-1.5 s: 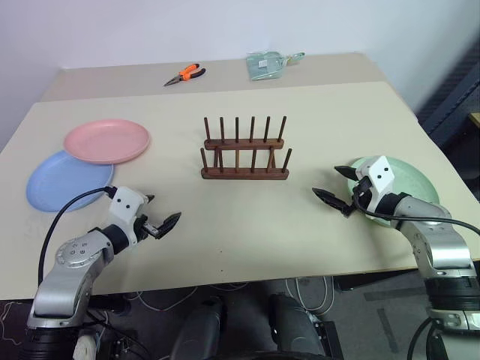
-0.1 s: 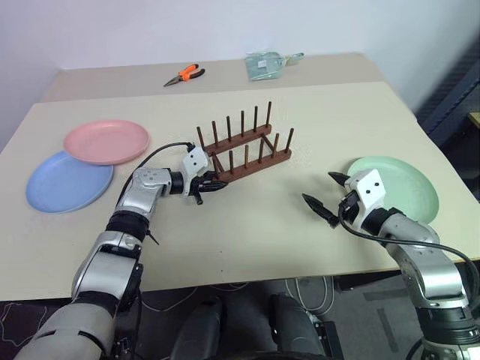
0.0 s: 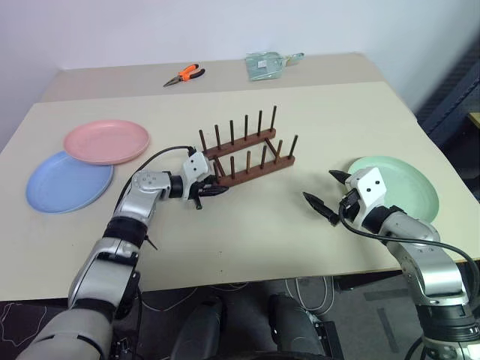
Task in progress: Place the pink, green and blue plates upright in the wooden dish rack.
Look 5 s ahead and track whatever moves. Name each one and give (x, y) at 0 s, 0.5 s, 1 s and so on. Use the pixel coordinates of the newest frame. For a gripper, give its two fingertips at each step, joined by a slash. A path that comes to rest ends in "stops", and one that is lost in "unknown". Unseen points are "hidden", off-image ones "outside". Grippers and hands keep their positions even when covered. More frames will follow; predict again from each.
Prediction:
wooden dish rack: (249, 152) (261, 163) (272, 175) (273, 167) (267, 152) (272, 154) (268, 153) stops
pink plate: (107, 141) (111, 141) (115, 141) (113, 142) (107, 143) (113, 140) (114, 139) (215, 71) (259, 69) (282, 77) (313, 79)
green plate: (393, 193) (390, 197) (388, 201) (384, 200) (382, 198) (387, 202) (383, 200) stops
left gripper: (220, 179)/(229, 188) (233, 190)/(241, 200) (246, 202)/(253, 212) (235, 189)/(247, 199) (199, 166)/(224, 177) (75, 159)/(83, 142) (91, 160)/(95, 156) (175, 88)/(180, 86) (217, 87)/(222, 85) (229, 113)/(237, 119) (235, 150)/(251, 169)
right gripper: (329, 170)/(303, 192) (320, 184)/(303, 199) (312, 197)/(303, 207) (300, 188)/(291, 200) (287, 169)/(269, 196) (269, 163)/(252, 195) (271, 164)/(256, 195) (264, 103)/(248, 147) (265, 111)/(259, 121) (282, 110)/(278, 112) (311, 101)/(305, 102)

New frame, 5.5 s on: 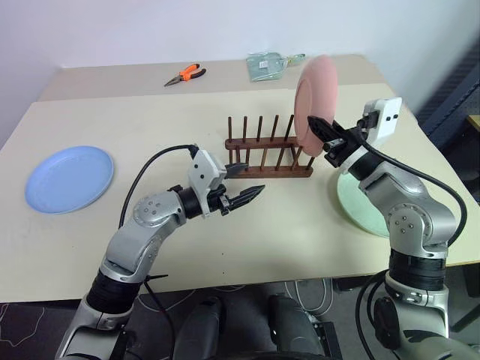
pink plate: (316, 106) (325, 127) (329, 128) (331, 129) (331, 128) (330, 127) (326, 125) (326, 125) (331, 127) (329, 127) (321, 126)
green plate: (383, 200) (387, 202) (391, 192) (400, 181) (391, 30) (271, 80) (270, 105) (272, 122) (277, 123) (276, 123) (269, 122)
blue plate: (69, 179) (73, 178) (72, 178) (72, 178) (72, 178) (68, 179) (65, 180) (65, 180) (69, 177) (93, 163) (109, 155)
left gripper: (249, 165)/(265, 186) (242, 164)/(264, 193) (250, 170)/(270, 200) (253, 173)/(272, 202) (230, 155)/(253, 182) (215, 157)/(239, 182) (215, 160)/(239, 185) (175, 148)/(203, 166) (19, 204)/(27, 184) (53, 158)/(60, 147) (96, 108)/(101, 106)
right gripper: (314, 115)/(307, 117) (351, 141)/(326, 158) (353, 180)/(342, 187) (367, 178)/(361, 181) (397, 4)/(391, 7) (276, 52)/(272, 55) (273, 75)/(269, 76) (312, 64)/(283, 74) (242, 91)/(223, 140) (231, 103)/(216, 152) (215, 115)/(203, 166)

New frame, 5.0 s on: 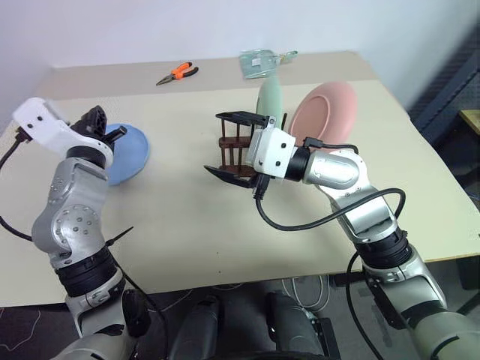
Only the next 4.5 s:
blue plate: (109, 155) (114, 153) (126, 135) (161, 80) (180, 81) (193, 81) (205, 87) (218, 100) (226, 122) (236, 123)
left gripper: (96, 108)/(101, 106) (66, 184)/(76, 168) (98, 160)/(103, 158) (119, 96)/(125, 93) (143, 91)/(150, 84) (126, 79)/(136, 72) (147, 144)/(169, 149) (165, 171)/(191, 182) (176, 173)/(202, 187) (191, 170)/(215, 186)
right gripper: (215, 115)/(203, 166) (212, 121)/(202, 171) (212, 127)/(202, 175) (210, 129)/(206, 171) (198, 132)/(198, 152) (193, 130)/(194, 135) (206, 109)/(201, 112) (216, 104)/(210, 105) (231, 101)/(205, 103) (324, 34)/(303, 43)

